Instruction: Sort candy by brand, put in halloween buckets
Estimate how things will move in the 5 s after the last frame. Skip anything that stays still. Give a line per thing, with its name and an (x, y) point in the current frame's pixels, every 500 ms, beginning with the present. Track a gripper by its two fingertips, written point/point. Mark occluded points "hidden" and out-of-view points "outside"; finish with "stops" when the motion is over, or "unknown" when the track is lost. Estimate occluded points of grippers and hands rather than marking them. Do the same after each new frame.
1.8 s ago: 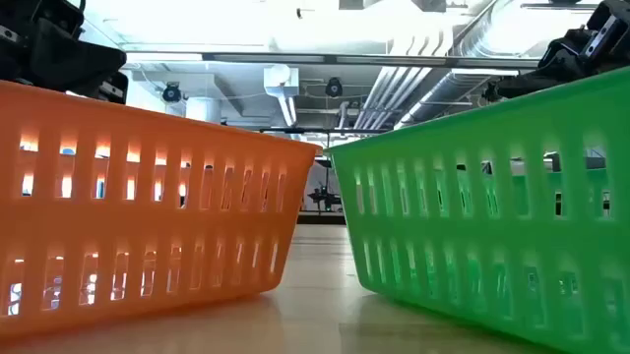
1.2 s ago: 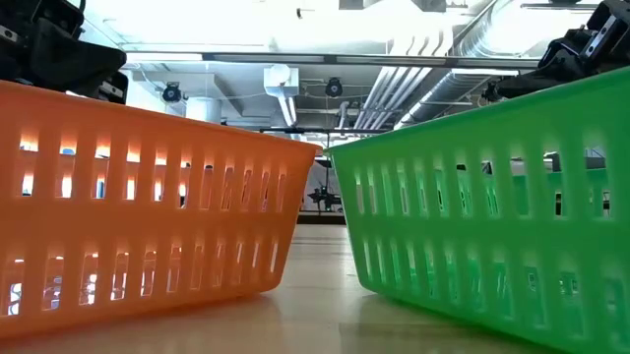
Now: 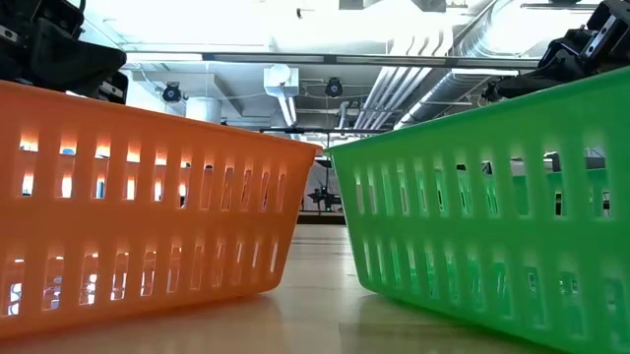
robot's left gripper: (122, 58)/(122, 58) (135, 27)/(135, 27) outside (222, 83)/(223, 81) (120, 174)/(137, 168) (119, 196)/(131, 196) (116, 208)/(123, 214) (120, 208)/(121, 208) (137, 108)/(137, 108) outside outside

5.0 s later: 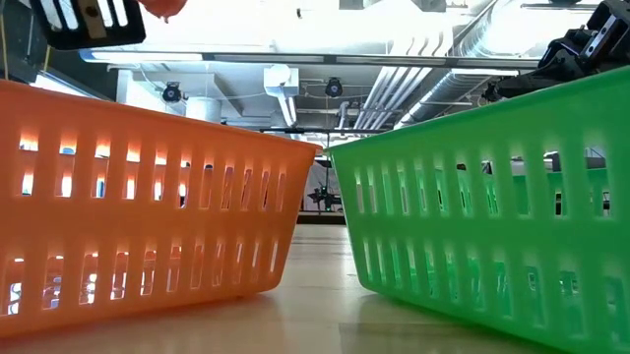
robot's left gripper: outside outside outside outside (132, 118)/(130, 108) (261, 137)/(271, 126) (338, 115)/(347, 101) (365, 95)/(369, 75) (362, 81)/(368, 60) (339, 45)/(340, 21) (307, 54)/(309, 27)
robot's right gripper: (493, 106)/(493, 106) (494, 106)/(493, 106) (494, 106)/(493, 106) (493, 106)/(493, 106) (493, 106)/(493, 106) (493, 106)/(493, 106) (493, 106)/(493, 106) (493, 106)/(493, 106) (485, 67)/(485, 67) (460, 154)/(460, 154) (457, 209)/(457, 209)

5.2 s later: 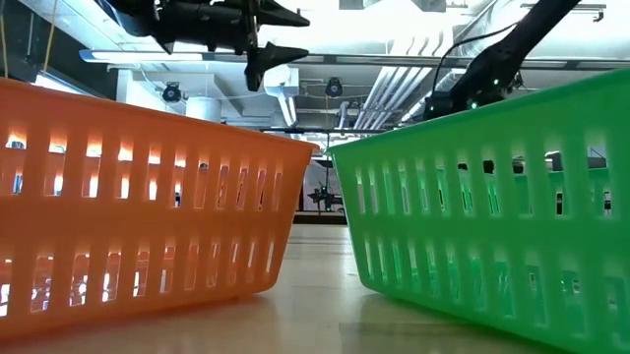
orange candy bag: hidden hidden hidden hidden hidden hidden hidden hidden (203, 58) (110, 249) (110, 272)
robot's left gripper: (308, 52)/(309, 25) (307, 47)/(308, 20) (278, 5)/outside (272, 5)/outside (275, 16)/outside (275, 16)/outside outside (261, 13)/outside (261, 7)/outside (260, 3)/outside (254, 32)/(253, 4)
robot's right gripper: (467, 222)/(467, 222) (449, 231)/(449, 231) (419, 232)/(419, 232) (424, 208)/(427, 209) (441, 221)/(460, 226) (442, 233)/(455, 235) (392, 161)/(393, 162) (331, 58)/(331, 58) (195, 50)/(195, 51) outside/(201, 70) (399, 132)/(401, 145)

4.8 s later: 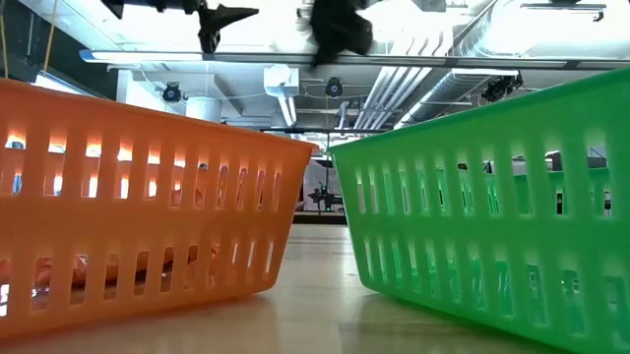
robot's left gripper: (258, 14)/outside (207, 129)/(221, 115) (120, 191)/(134, 196) (93, 205)/(108, 211) (84, 215)/(93, 221) (93, 165)/(93, 165) outside outside (64, 45)/outside (218, 59)/(217, 30) (260, 83)/(272, 66)
robot's right gripper: (314, 68)/(319, 95) (423, 163)/(424, 165) (410, 138)/(413, 161) (396, 134)/(402, 157) (385, 124)/(392, 148) (385, 126)/(391, 148) (389, 108)/(389, 135) (391, 26)/(386, 72) outside/(395, 49) (410, 151)/(427, 172) (480, 205)/(499, 201)

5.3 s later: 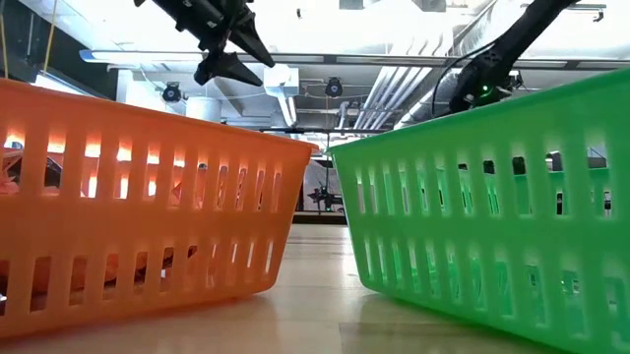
orange candy bag: hidden hidden hidden hidden (357, 74) (195, 27) (133, 107) (103, 197) stops
robot's left gripper: (261, 84)/(271, 67) (261, 84)/(269, 67) (264, 75)/(271, 55) outside outside outside outside outside (220, 117)/(232, 102) (144, 184)/(166, 187) (120, 207)/(144, 212)
robot's right gripper: (509, 224)/(528, 218) (513, 232)/(534, 224) (524, 226)/(525, 226) (444, 121)/(444, 121) (372, 78)/(372, 78) outside (154, 18)/(168, 52) (293, 35)/(301, 80) (484, 193)/(496, 210) (472, 194)/(475, 212) (456, 190)/(461, 209)

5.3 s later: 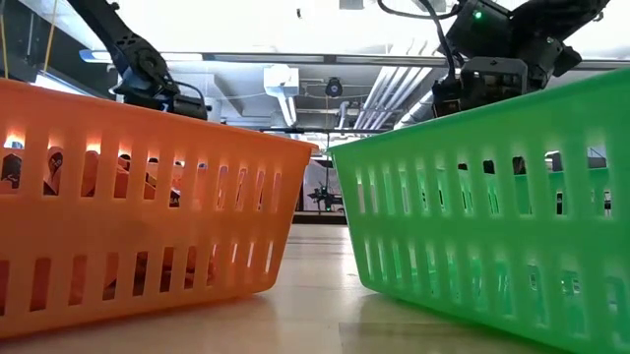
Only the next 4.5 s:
orange candy bag: hidden hidden hidden (151, 45) (73, 22) (111, 101) (172, 189) stops
robot's left gripper: (114, 212)/(140, 216) (122, 218)/(128, 218) (149, 158)/(149, 158) (178, 38)/(178, 37) (90, 42)/(86, 30) (111, 12)/outside (45, 15)/outside (156, 128)/(159, 86) (221, 101)/(234, 71) (224, 93)/(231, 63)
robot's right gripper: (454, 190)/(461, 209) (451, 189)/(460, 209) (434, 143)/(436, 170) (401, 62)/(400, 98) outside/(391, 7) outside outside (450, 130)/(474, 133) (474, 176)/(497, 172) (482, 200)/(507, 197)

